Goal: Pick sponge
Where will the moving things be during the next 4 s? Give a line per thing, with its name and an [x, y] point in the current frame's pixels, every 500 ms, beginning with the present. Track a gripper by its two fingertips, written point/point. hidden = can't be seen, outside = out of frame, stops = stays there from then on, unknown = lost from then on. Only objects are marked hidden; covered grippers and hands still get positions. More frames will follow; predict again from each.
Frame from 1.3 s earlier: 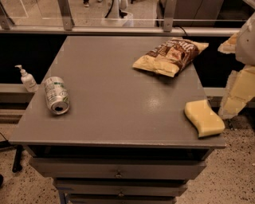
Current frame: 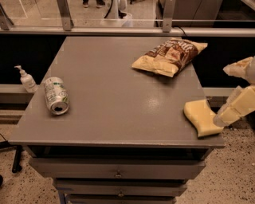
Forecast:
yellow sponge: [204, 119] [204, 119] [204, 119] [204, 119] [204, 119] [200, 119] [198, 119] [195, 111] [193, 100]
robot gripper: [216, 122]/[224, 70] [213, 131]/[224, 80] [211, 139]/[224, 90] [208, 145]/[223, 98] [200, 143]/[214, 106] [197, 135]/[206, 110] [196, 129]/[202, 110] [195, 121]/[201, 103] [194, 109]/[199, 92]

